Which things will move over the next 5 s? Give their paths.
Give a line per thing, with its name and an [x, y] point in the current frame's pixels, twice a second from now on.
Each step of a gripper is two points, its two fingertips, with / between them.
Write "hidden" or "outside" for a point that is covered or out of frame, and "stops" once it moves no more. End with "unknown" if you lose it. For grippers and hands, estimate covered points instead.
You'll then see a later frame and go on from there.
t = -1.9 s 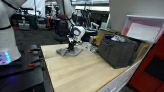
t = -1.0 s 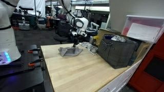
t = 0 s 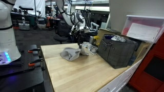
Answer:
grey cloth: [73, 53] [74, 52] [74, 51] [74, 51] [73, 56] stops
gripper: [80, 49]/[80, 49] [79, 41]/[78, 44] [81, 35]/[79, 41] [83, 33]/[81, 41] [80, 44]/[78, 47] [77, 47]/[76, 46] [72, 50]/[72, 48] [67, 54]/[68, 52] [64, 57]/[66, 54] [62, 59]/[65, 55] [63, 59]/[66, 55]

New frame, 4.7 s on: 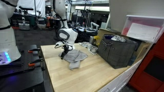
grey cloth: [73, 57] [73, 57] [73, 57] [73, 57] [73, 57] [73, 57] [73, 57] [73, 57] [73, 57] [71, 56] [69, 56]
gripper: [62, 59]/[66, 55] [64, 58]/[67, 54] [65, 56]/[68, 52] [64, 56]/[68, 52] [66, 57]/[69, 53] [66, 57]/[69, 53] [63, 56]/[68, 53] [64, 56]/[67, 54] [67, 55]/[67, 55] [60, 54]/[60, 54] [51, 51]/[51, 51]

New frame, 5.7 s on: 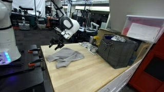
gripper: [50, 48]/[55, 50] [64, 44]/[69, 45] [77, 44]/[78, 42] [79, 46]/[78, 44] [76, 47]/[74, 45] [70, 50]/[68, 47] [67, 49]/[66, 47] [69, 46]/[69, 45] [72, 45]/[71, 44] [68, 46]/[66, 45] [67, 48]/[66, 47]

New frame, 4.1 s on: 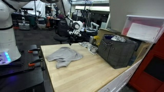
grey cloth: [65, 56] [65, 56] [65, 56] [65, 56] [65, 56] [65, 56] [66, 55] [67, 53] stops
gripper: [70, 45]/[70, 44] [67, 47]/[66, 45] [67, 48]/[66, 47] [69, 47]/[69, 47] [67, 48]/[67, 47] [65, 48]/[65, 47] [66, 47]/[66, 47] [71, 43]/[71, 42] [76, 41]/[75, 40] [80, 45]/[77, 43] [78, 51]/[74, 48]

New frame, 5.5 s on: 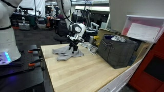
gripper: [73, 53]/[70, 50] [67, 57]/[64, 53] [63, 58]/[61, 54] [61, 57]/[59, 54] [60, 56]/[60, 55] [63, 55]/[63, 55] [66, 58]/[66, 58] [76, 54]/[76, 55] [78, 49]/[77, 50] [70, 51]/[70, 50] [61, 55]/[62, 52]

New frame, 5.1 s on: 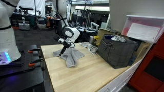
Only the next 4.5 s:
gripper: [60, 56]/[62, 52] [54, 57]/[57, 54] [56, 56]/[58, 54] [57, 56]/[58, 54] [57, 56]/[60, 52] [54, 56]/[57, 52] [52, 57]/[55, 54] [54, 56]/[54, 55] [55, 56]/[55, 55] [58, 53]/[59, 50]

